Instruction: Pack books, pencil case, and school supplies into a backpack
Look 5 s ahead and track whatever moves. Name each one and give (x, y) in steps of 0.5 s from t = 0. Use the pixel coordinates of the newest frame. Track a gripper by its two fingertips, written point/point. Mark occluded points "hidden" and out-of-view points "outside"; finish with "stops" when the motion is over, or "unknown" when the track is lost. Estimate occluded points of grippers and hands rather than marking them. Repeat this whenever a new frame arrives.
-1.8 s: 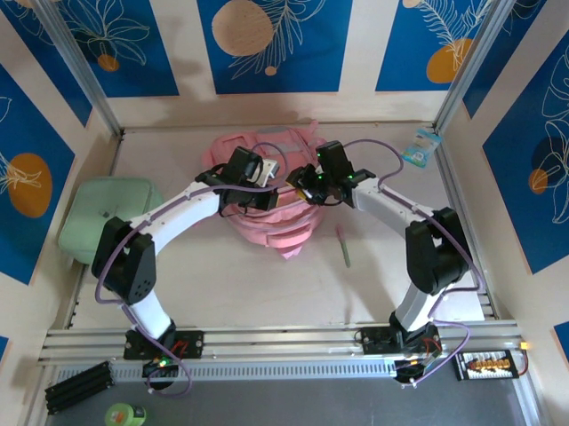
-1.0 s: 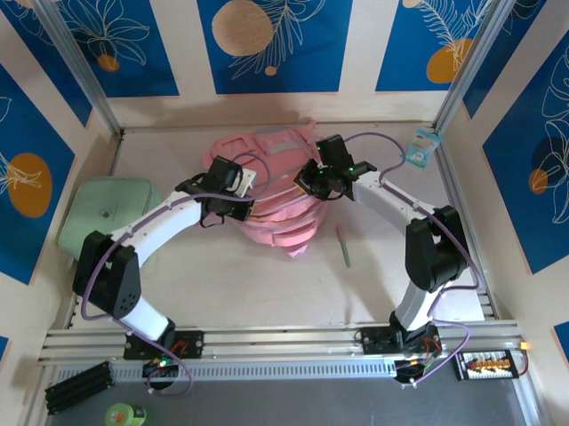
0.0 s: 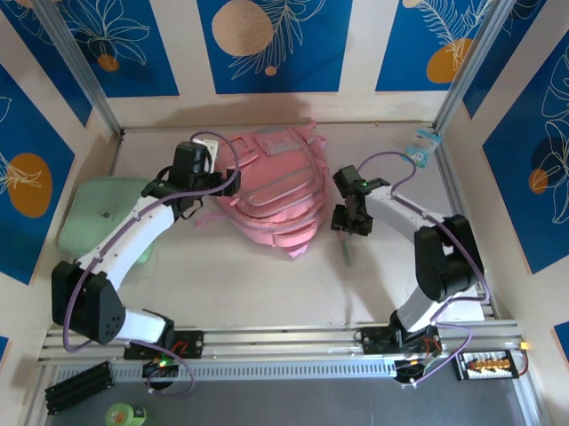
pink backpack: (270, 184) (270, 184) (270, 184) (270, 184) (271, 184) (275, 184) (282, 185) stops
pink and green pen: (343, 246) (344, 246) (343, 240) (342, 227) (338, 217) (328, 203) (321, 190) hidden hidden hidden hidden
left gripper: (236, 177)/(227, 192) (245, 180)/(235, 194) (260, 185)/(249, 198) (283, 192)/(271, 203) (287, 194)/(279, 201) (281, 186)/(277, 188) (283, 176)/(279, 179) (284, 175)/(281, 177) (282, 175)/(277, 179) (272, 178)/(264, 186) (263, 180)/(251, 192)
right gripper: (334, 229)/(365, 234) (338, 235)/(354, 238) (340, 233)/(347, 235) (340, 219)/(344, 222) (337, 209)/(340, 213) (328, 196)/(332, 200) (321, 180)/(326, 187) (321, 174)/(331, 187) (321, 172)/(332, 187) (320, 177)/(330, 188) (320, 182)/(327, 189)

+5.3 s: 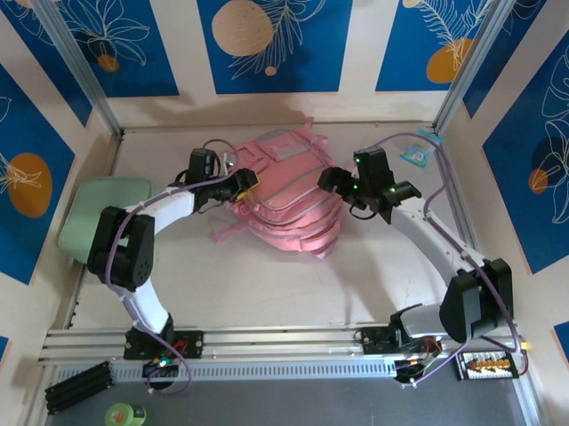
pink backpack: (285, 187) (286, 187) (287, 186) (288, 186) (294, 185) (295, 186) (299, 186) (301, 186) (302, 185) (302, 185) (287, 185)
left gripper: (257, 182)/(244, 196) (257, 181)/(247, 192) (258, 182)/(250, 189) (258, 184)/(253, 189) (266, 183)/(262, 187) (266, 181)/(263, 185) (276, 182)/(274, 186) (280, 183)/(277, 186) (280, 182)/(277, 186) (281, 182)/(277, 185) (257, 179)/(249, 190)
right gripper: (319, 185)/(325, 190) (304, 177)/(312, 183) (293, 171)/(301, 176) (297, 171)/(302, 175) (310, 173)/(314, 177) (312, 192)/(316, 195) (291, 210)/(295, 214) (294, 214)/(297, 217) (303, 213)/(306, 217) (312, 213)/(315, 217) (289, 209)/(292, 213)

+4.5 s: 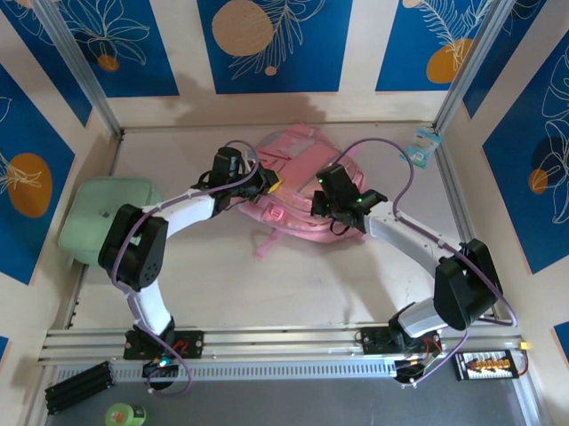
pink backpack: (302, 185) (287, 185) (272, 185) (264, 187) stops
left gripper: (281, 182)/(277, 185) (257, 179)/(249, 190) (233, 176)/(220, 194) (224, 184)/(212, 201) (221, 182)/(207, 200) (224, 183)/(213, 196) (227, 185)/(223, 190) (228, 183)/(225, 187) stops
right gripper: (312, 213)/(315, 217) (289, 209)/(292, 213) (267, 206)/(269, 209) (245, 205)/(248, 209) (240, 205)/(243, 209) (259, 203)/(262, 207) (283, 200)/(285, 205) (298, 193)/(300, 197) (306, 185)/(309, 189) (307, 176)/(309, 180) (306, 180)/(308, 185)

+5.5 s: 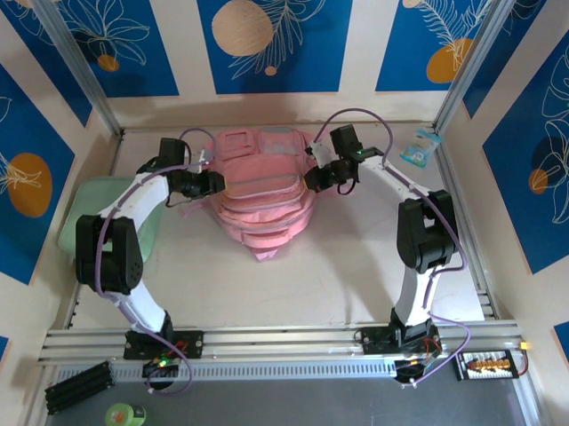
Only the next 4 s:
pink backpack: (264, 185) (261, 186) (258, 188) (254, 190) (268, 196) (282, 202) stops
left gripper: (226, 185)/(224, 189) (239, 192)/(236, 195) (252, 198)/(249, 201) (265, 204)/(261, 207) (264, 200)/(256, 208) (263, 196)/(251, 209) (213, 199)/(180, 198) (195, 208)/(151, 202) (204, 213)/(158, 207)
right gripper: (304, 182)/(307, 186) (298, 185)/(301, 189) (292, 187)/(294, 192) (286, 190)/(288, 194) (307, 192)/(308, 197) (328, 194)/(329, 199) (368, 197)/(388, 196) (374, 207)/(407, 205) (361, 211)/(399, 211)

